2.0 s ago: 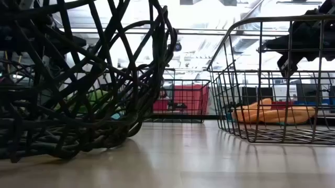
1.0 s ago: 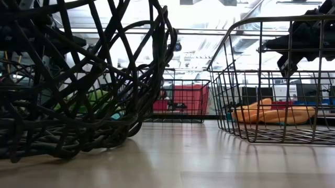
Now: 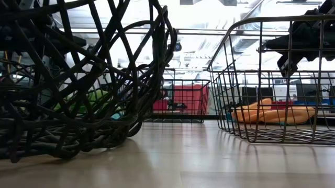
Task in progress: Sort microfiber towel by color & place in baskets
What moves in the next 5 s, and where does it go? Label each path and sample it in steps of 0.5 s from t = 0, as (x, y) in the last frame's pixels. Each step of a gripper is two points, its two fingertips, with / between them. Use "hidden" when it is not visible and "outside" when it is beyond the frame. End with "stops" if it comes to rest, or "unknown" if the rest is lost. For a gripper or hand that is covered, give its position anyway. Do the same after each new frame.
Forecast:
green microfiber towel: (88, 103) (88, 103) (88, 103) (88, 103) (88, 103) (97, 91) (107, 76) (118, 60) (155, 52) (176, 63) (171, 93)
robot's left gripper: (90, 37)/(90, 37) (82, 14)/(82, 14) outside (121, 24)/(123, 23) (99, 71)/(109, 67) (103, 90)/(115, 87) (106, 95)/(114, 93) (118, 37)/(118, 37) outside (176, 38)/(176, 38) (176, 31)/(178, 29)

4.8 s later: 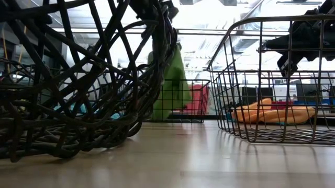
green microfiber towel: (169, 86) (174, 104) (176, 107) stops
robot's left gripper: (176, 40)/(176, 40) (170, 14)/(175, 5) outside outside outside outside outside outside outside outside outside
robot's right gripper: (267, 45)/(267, 45) (267, 45)/(267, 45) (265, 43)/(265, 43) (261, 26)/(261, 26) (262, 23)/(262, 23) (244, 14)/(243, 24) (228, 4)/(229, 20) (232, 0)/(232, 17) outside/(234, 13) outside/(235, 2) outside

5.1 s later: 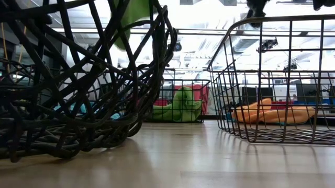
green microfiber towel: (130, 13) (159, 11) (166, 39) (173, 65) (172, 82) (172, 94) stops
robot's left gripper: outside outside (173, 1)/(173, 1) (178, 26)/(178, 26) (169, 47)/(170, 45) (156, 37)/(162, 32) (157, 19)/(162, 4) (148, 22)/(154, 7) stops

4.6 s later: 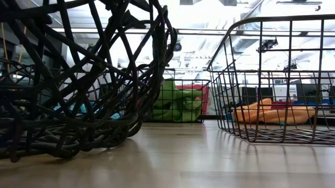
green microfiber towel: hidden hidden hidden hidden (171, 25) (168, 42) (164, 64) (160, 85) stops
robot's left gripper: (148, 22)/(154, 7) (148, 22)/(154, 7) (146, 9)/outside outside outside outside outside outside outside outside outside
robot's right gripper: outside outside outside outside outside (157, 22)/(157, 22) (161, 56)/(161, 56) (166, 50)/(172, 54) (222, 56)/(225, 61) (255, 94)/(270, 99) (235, 110)/(252, 113)

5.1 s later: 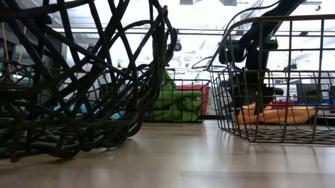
orange microfiber towel: (272, 113) (272, 113) (272, 113) (272, 113) (268, 106) (250, 71) (266, 51) (291, 35) (303, 37) (306, 50) (308, 62)
robot's right gripper: (236, 114)/(254, 116) (240, 106)/(241, 106) (244, 69)/(244, 70) (248, 110)/(246, 109) (254, 127)/(252, 124) (239, 48)/(239, 48) outside outside outside outside outside

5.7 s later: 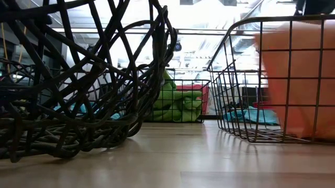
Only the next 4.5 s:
orange microfiber towel: (301, 79) (291, 100) (291, 100) (290, 100) (285, 102) (284, 102) (285, 102) (289, 102) stops
robot's right gripper: outside/(308, 17) outside outside outside outside outside outside outside outside outside

